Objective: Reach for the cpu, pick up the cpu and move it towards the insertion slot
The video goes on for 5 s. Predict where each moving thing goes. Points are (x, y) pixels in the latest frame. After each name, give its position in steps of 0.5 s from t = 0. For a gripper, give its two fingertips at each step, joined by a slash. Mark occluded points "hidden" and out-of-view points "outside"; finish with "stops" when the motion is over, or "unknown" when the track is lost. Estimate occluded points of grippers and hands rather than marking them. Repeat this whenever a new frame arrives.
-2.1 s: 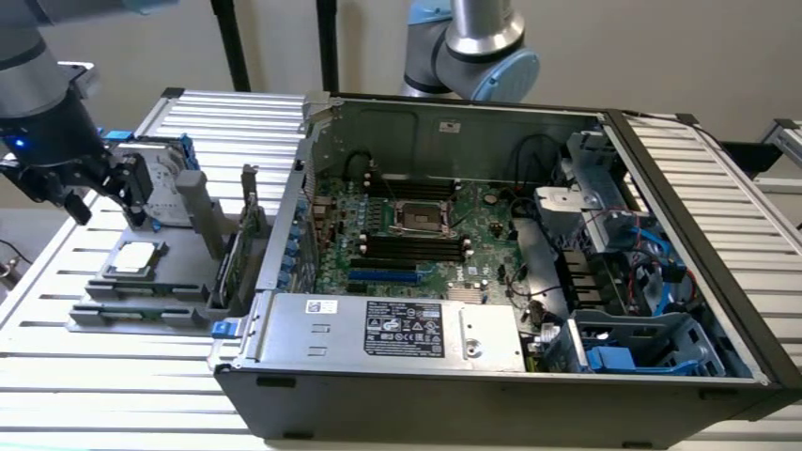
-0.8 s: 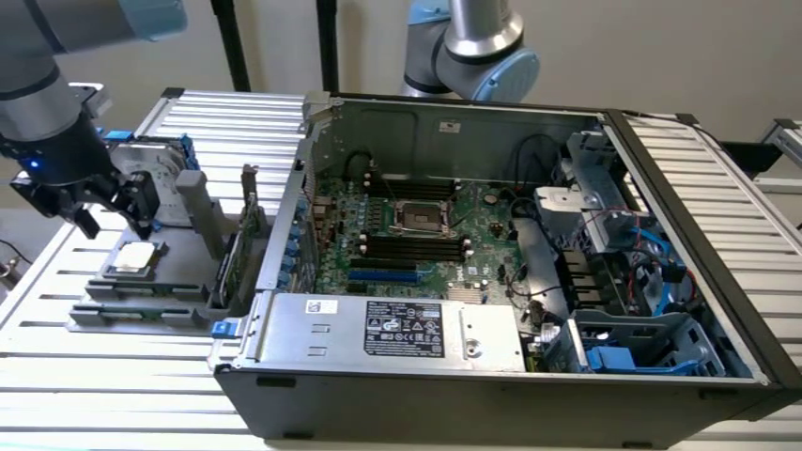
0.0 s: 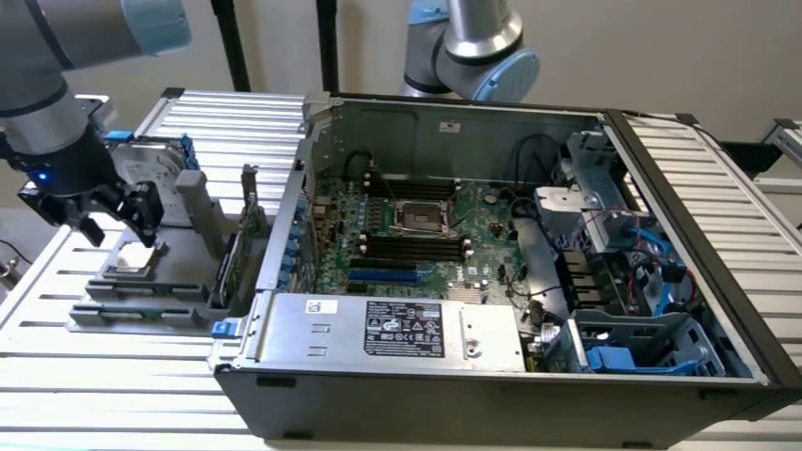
black two-finger gripper: (98, 244)/(148, 246) (101, 249)/(151, 251) (105, 253)/(153, 255) (108, 257)/(154, 258) (109, 258)/(155, 259) (110, 259)/(156, 260) stops

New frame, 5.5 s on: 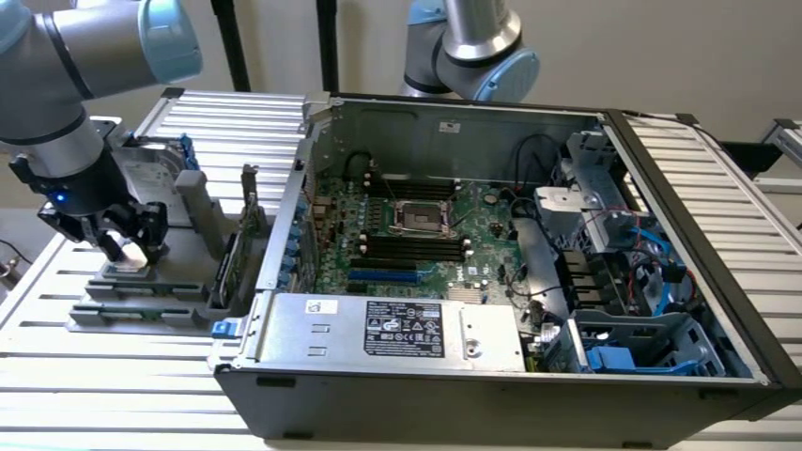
silver square CPU: (134, 257) (134, 257) (134, 257) (134, 257) (132, 255) (128, 248) (122, 238) (114, 227) (115, 213) (118, 200) (122, 187)
black two-finger gripper: (117, 261)/(150, 262) (117, 261)/(150, 262) (117, 261)/(150, 262) (117, 261)/(150, 262) (115, 259)/(149, 260) (110, 252)/(146, 253) (103, 242)/(141, 244) (96, 231)/(133, 233) (96, 218)/(135, 220) (97, 204)/(139, 206) (99, 191)/(143, 193)

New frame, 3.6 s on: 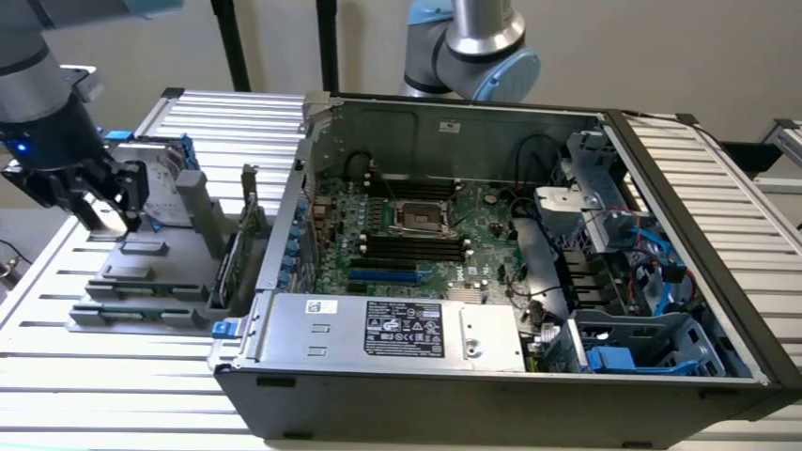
silver square CPU: (113, 224) (116, 211) (119, 197) (122, 184) (125, 170) (142, 164) (158, 157) (176, 151) (196, 148) (217, 146) (239, 145)
black two-finger gripper: (94, 229)/(132, 231) (96, 215)/(136, 217) (98, 202)/(140, 204) (100, 188)/(144, 190) (102, 174)/(148, 177) (118, 167)/(165, 170) (134, 160)/(183, 163) (152, 154)/(201, 157) (172, 150)/(221, 154) (192, 148)/(242, 151) (214, 147)/(264, 150)

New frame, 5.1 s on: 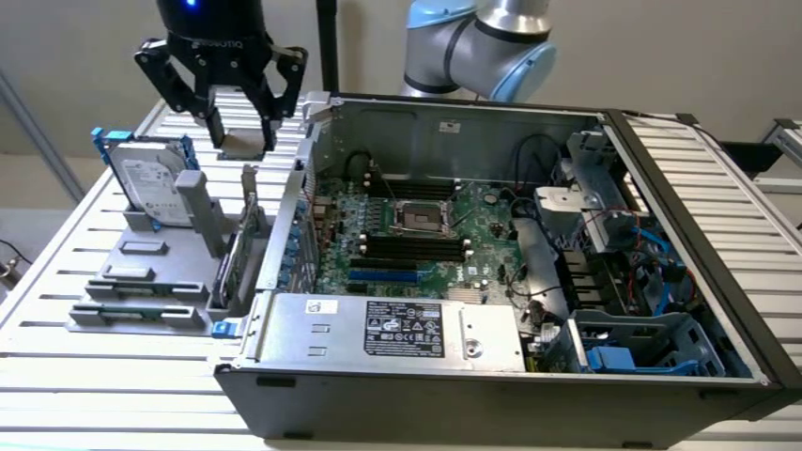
silver square CPU: (243, 145) (266, 146) (289, 146) (311, 147) (334, 148) (354, 147) (373, 146) (391, 145) (410, 144) (422, 140) (427, 135)
black two-finger gripper: (218, 147)/(268, 150) (241, 147)/(291, 151) (264, 148)/(313, 153) (286, 149)/(336, 154) (309, 150)/(358, 155) (330, 150)/(378, 155) (348, 149)/(396, 153) (367, 149)/(414, 152) (386, 148)/(431, 151) (398, 144)/(442, 147) (405, 139)/(448, 142)

